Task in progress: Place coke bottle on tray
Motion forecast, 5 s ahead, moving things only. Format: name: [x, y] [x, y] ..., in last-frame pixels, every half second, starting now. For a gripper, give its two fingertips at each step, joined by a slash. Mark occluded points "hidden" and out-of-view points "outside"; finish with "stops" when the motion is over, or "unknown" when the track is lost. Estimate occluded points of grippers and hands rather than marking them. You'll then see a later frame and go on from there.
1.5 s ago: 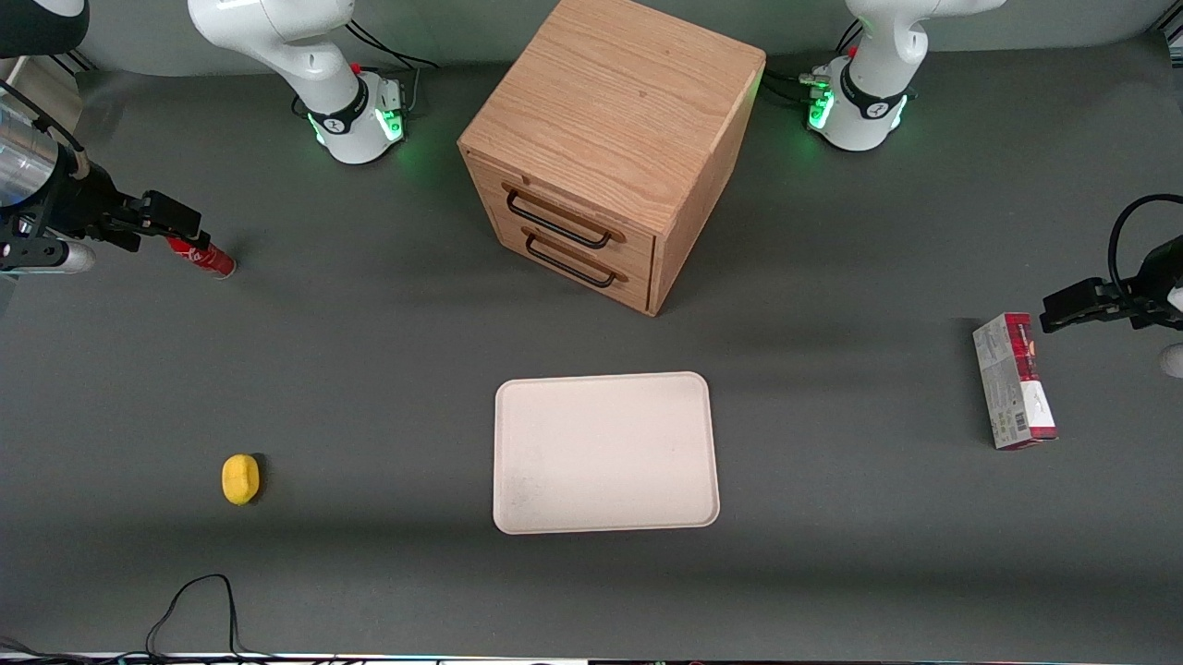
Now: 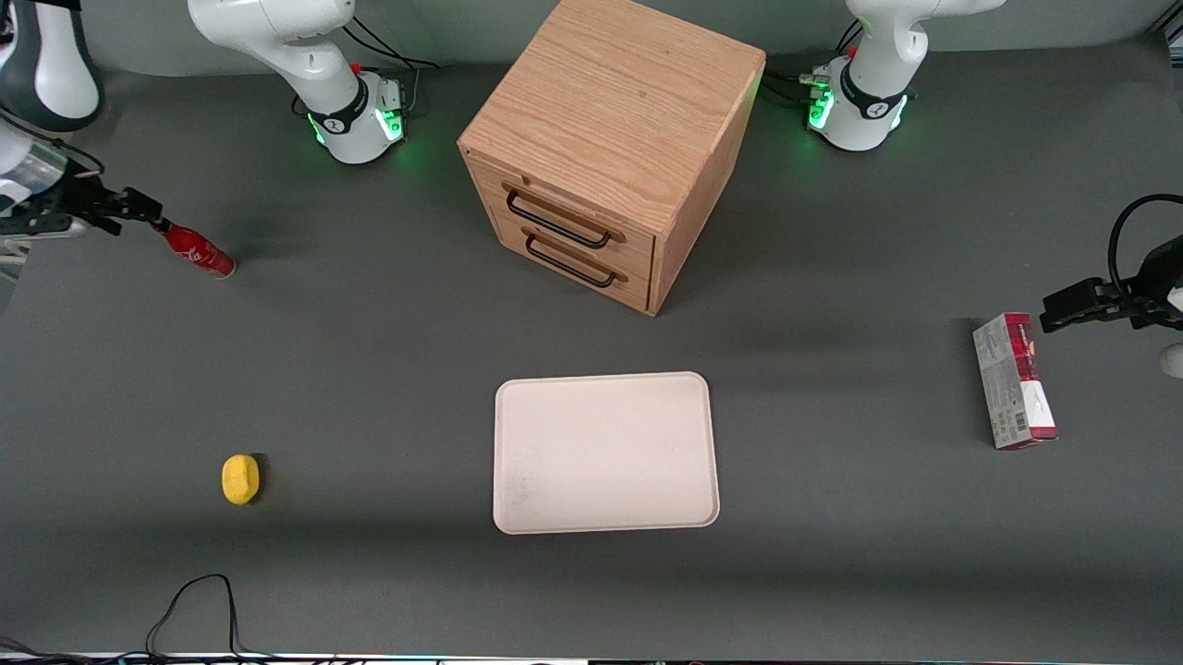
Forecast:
red coke bottle: [200, 249] [200, 249] [200, 249] [201, 251] [193, 268] [230, 316] [351, 383] [443, 438] [477, 464] [511, 490] [518, 491]
gripper: [122, 232]/[167, 229] [148, 236]/[191, 232] [163, 234]/[187, 232] [172, 232]/[187, 230] [153, 244]/[173, 242] [157, 307]/[182, 303] [287, 361]/[313, 354] [433, 449]/[455, 441] [475, 480]/[494, 473] [484, 482]/[503, 476] [448, 494]/[502, 477]

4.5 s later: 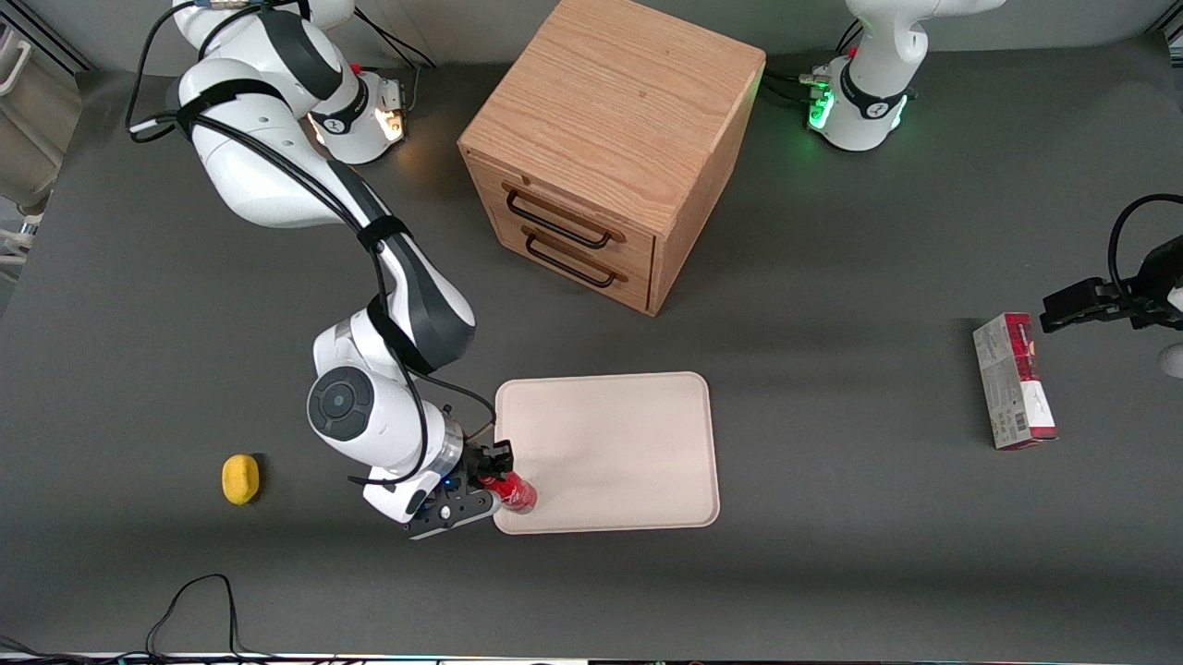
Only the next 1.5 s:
gripper: [484, 483]/[503, 476] [444, 493]/[500, 476] [228, 366]/[293, 366] [140, 252]/[203, 257]

